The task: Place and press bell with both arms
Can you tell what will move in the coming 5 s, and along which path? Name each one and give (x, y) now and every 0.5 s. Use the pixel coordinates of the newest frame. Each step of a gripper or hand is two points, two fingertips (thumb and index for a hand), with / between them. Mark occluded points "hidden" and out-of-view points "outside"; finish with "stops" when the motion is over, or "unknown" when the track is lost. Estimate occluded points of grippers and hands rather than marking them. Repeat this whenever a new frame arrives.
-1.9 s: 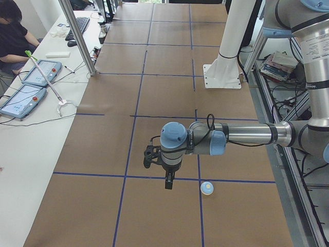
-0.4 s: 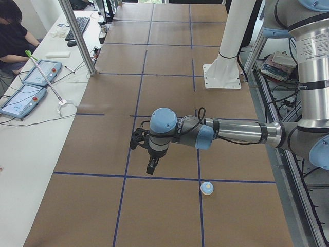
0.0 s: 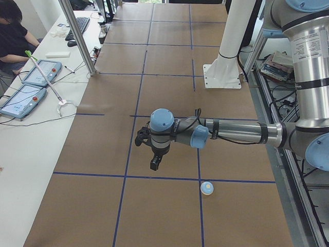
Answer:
blue and white bell: (207, 188) (207, 188) (207, 188) (207, 188) (207, 188) (207, 188) (207, 188) (206, 187) (192, 170) (175, 148) (169, 123)
robot's left gripper: (156, 168)/(164, 153) (165, 169)/(172, 155) (181, 179)/(186, 164) (196, 188)/(201, 173) (202, 193)/(207, 178) (205, 196)/(209, 180) (205, 196)/(210, 181) (205, 193)/(209, 183) (192, 178)/(196, 168) (174, 155)/(177, 145) (157, 132)/(159, 122)

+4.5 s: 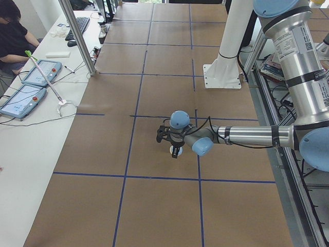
blue and white bell: (176, 150) (170, 125) (163, 99) (157, 76) (154, 75) (150, 73) (148, 72) (148, 74) hidden hidden hidden
robot's left gripper: (175, 156)/(178, 146) (158, 134)/(160, 125) (155, 102)/(155, 94) (159, 80)/(158, 74) (153, 73)/(152, 67) (149, 75)/(148, 69) (150, 76)/(149, 70) (151, 75)/(149, 68) (149, 72)/(148, 64) (149, 85)/(150, 76) (142, 109)/(147, 99)

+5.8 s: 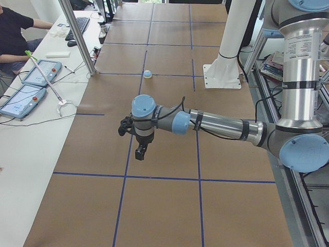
human hand on the left: outside (19, 54)/(20, 57) (19, 54)/(19, 56) (19, 51)/(22, 54) (16, 50)/(19, 53) (15, 52)/(16, 55) (18, 52)/(19, 54) (15, 56)/(16, 58) (12, 60)/(13, 63) (17, 61)/(20, 64) (20, 62)/(24, 64)
human hand on the right: outside outside (24, 40)/(28, 44) (21, 39)/(25, 43) (18, 39)/(23, 43) (16, 40)/(20, 44) (21, 37)/(25, 40) (22, 36)/(27, 39) (22, 37)/(27, 41) (25, 40)/(29, 43) (26, 41)/(30, 45)
robot's left gripper: (142, 160)/(150, 144) (155, 181)/(160, 163) (162, 188)/(165, 169) stops
robot's right gripper: (174, 1)/outside (174, 1)/outside (174, 1)/outside (167, 6)/(166, 2) (160, 25)/(160, 21) (159, 48)/(158, 42) (153, 69)/(154, 64) (149, 72)/(149, 72) stops

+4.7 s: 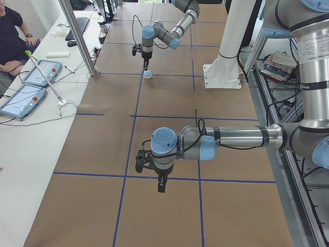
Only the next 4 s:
robot's right gripper: (146, 71)/(146, 71) (147, 72)/(147, 72) (146, 71)/(146, 71) (141, 65)/(141, 63) (141, 48)/(141, 42) (148, 31)/(146, 25) (156, 16)/(152, 11) (164, 3)/outside (170, 1)/outside

